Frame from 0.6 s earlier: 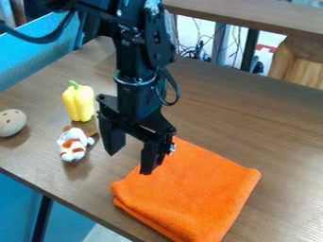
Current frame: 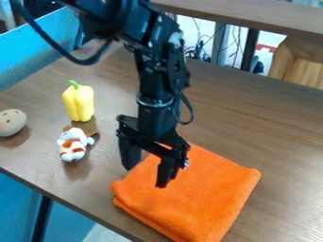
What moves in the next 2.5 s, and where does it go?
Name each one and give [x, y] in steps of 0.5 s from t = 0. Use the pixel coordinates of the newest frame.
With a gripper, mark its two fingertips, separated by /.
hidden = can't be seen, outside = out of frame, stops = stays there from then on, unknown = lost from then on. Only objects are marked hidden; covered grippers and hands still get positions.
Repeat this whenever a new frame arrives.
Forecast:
folded orange cloth: [188, 189] [188, 189] [218, 171] [254, 152] [261, 149] [261, 149]
black robot gripper: [129, 169]/[160, 187] [142, 189]/[173, 206] [177, 172]/[209, 187] [217, 150]/[249, 162] [186, 122]/[219, 133] [137, 92]/[172, 103]

